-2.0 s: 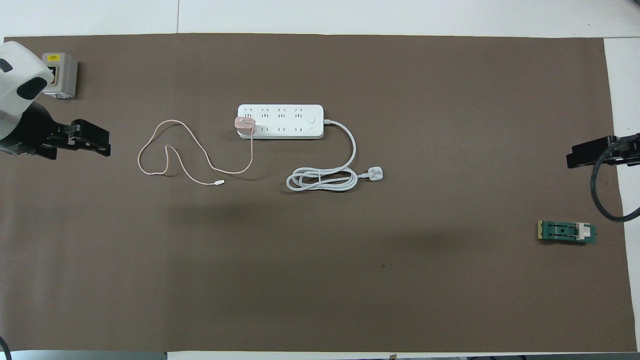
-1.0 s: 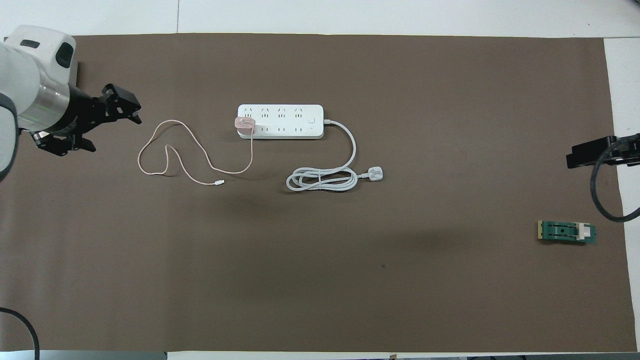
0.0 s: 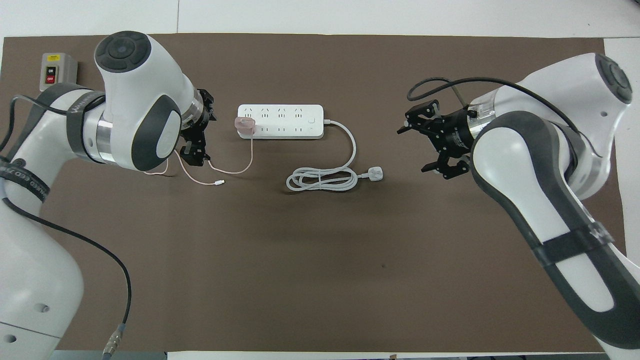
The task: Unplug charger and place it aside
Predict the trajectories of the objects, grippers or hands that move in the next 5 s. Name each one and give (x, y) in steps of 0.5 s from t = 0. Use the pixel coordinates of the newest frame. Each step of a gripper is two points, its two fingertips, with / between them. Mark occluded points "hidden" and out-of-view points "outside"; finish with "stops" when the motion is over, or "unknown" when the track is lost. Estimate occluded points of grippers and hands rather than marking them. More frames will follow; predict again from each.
robot's left gripper: (210, 119)/(205, 156) (234, 112)/(232, 148) (245, 112)/(245, 147) (248, 115)/(247, 149) (248, 116)/(248, 150) (248, 116)/(247, 150) (248, 116)/(247, 150) (248, 116)/(247, 149) (248, 116)/(247, 150) (248, 117)/(247, 150) (247, 122)/(247, 139)
robot's right gripper: (424, 166)/(401, 132) (349, 137)/(344, 99) (315, 123)/(315, 90) (308, 129)/(307, 97) (306, 129)/(305, 97) (299, 133)/(297, 101) (305, 133)/(303, 101) (311, 132)/(308, 101) (312, 136)/(308, 105) (306, 138)/(302, 107) (306, 137)/(302, 107)

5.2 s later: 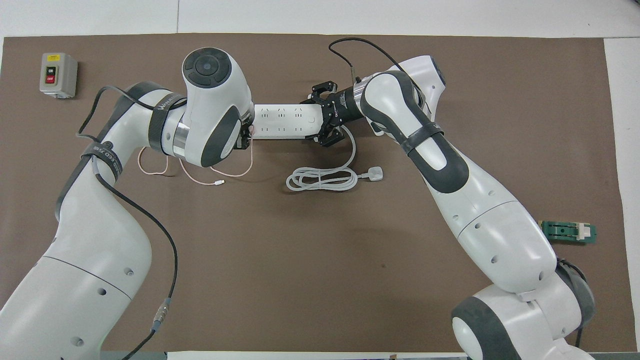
pink charger with cable: (246, 127) (238, 126) (196, 121) (151, 151) (116, 177) (126, 179) (120, 174) stops
robot's left gripper: (247, 123)/(246, 135) (235, 118)/(234, 131) (199, 123)/(192, 135) (154, 154)/(141, 160) (128, 175)/(115, 179) (118, 168)/(88, 179) (90, 144)/(51, 159) (55, 133)/(10, 150) (62, 122)/(13, 135) (64, 149)/(15, 163) (46, 162)/outside
robot's right gripper: (306, 137)/(302, 107) (306, 137)/(302, 107) (303, 137)/(299, 106) (301, 131)/(298, 99) (343, 117)/(339, 80) (425, 128)/(402, 94) (515, 122)/(477, 105) (607, 117)/(560, 116) outside/(610, 163) outside/(600, 178) outside/(600, 173)

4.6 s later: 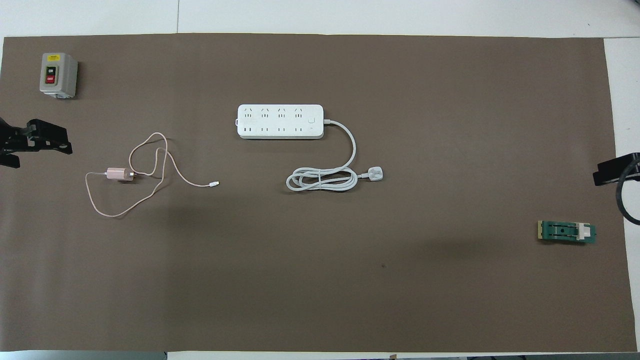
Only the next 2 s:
robot's left gripper: (60, 152)/(10, 166) (51, 161)/outside (67, 164)/(12, 173) (73, 168)/(18, 174) (74, 170)/(21, 172)

